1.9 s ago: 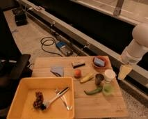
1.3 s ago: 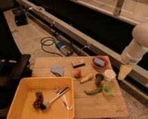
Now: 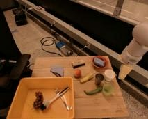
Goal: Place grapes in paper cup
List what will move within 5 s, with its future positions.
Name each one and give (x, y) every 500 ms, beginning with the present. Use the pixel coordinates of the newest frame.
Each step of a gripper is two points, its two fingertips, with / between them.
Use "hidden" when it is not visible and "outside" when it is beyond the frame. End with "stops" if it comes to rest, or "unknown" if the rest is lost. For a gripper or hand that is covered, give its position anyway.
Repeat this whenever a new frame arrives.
robot's right gripper: (119, 79)/(117, 62) (108, 76)/(102, 59) (91, 77)/(82, 60) (81, 80)/(69, 64) (79, 81)/(66, 65) (62, 84)/(49, 69) (50, 87)/(36, 73) (51, 86)/(37, 74) (47, 90)/(33, 79) (41, 95)/(26, 86) (41, 95)/(26, 86)

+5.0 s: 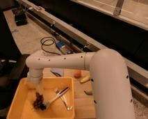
bunch of dark red grapes: (38, 100) (38, 100) (38, 100) (38, 100) (38, 101) (38, 101) (37, 101) (36, 99) (35, 95) (45, 92) (56, 88)
robot's right gripper: (41, 95)/(26, 86) (43, 95)/(27, 90) (44, 97)/(27, 93) (45, 98)/(29, 94) (45, 100)/(30, 96) (42, 102)/(34, 99) (39, 100)/(38, 99) (39, 99)/(38, 98) (38, 93)/(37, 93) (48, 90)/(47, 89) (60, 85)/(59, 85)

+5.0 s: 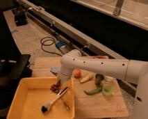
bunch of dark red grapes: (56, 88) (57, 86) (60, 81) (65, 76) (69, 74) (71, 74) (79, 71) (88, 70) (93, 69) (95, 69) (102, 69)
robot's right gripper: (60, 85)/(59, 85) (60, 86)/(59, 85) (63, 78)/(62, 78) (72, 73)/(72, 72) (75, 73)/(74, 72) (75, 73)/(74, 72) (83, 71)/(83, 70) (92, 69)/(92, 68) (97, 70)/(97, 69) (98, 69)/(98, 68) (110, 68)/(110, 67)

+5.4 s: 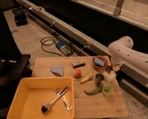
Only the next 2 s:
bunch of dark red grapes: (109, 69) (109, 71) (108, 72) (109, 73) (110, 75)
robot's right gripper: (114, 70)/(114, 69) (114, 72)/(114, 71) (113, 75)/(113, 71) (112, 78)/(113, 68) (112, 79)/(113, 67)

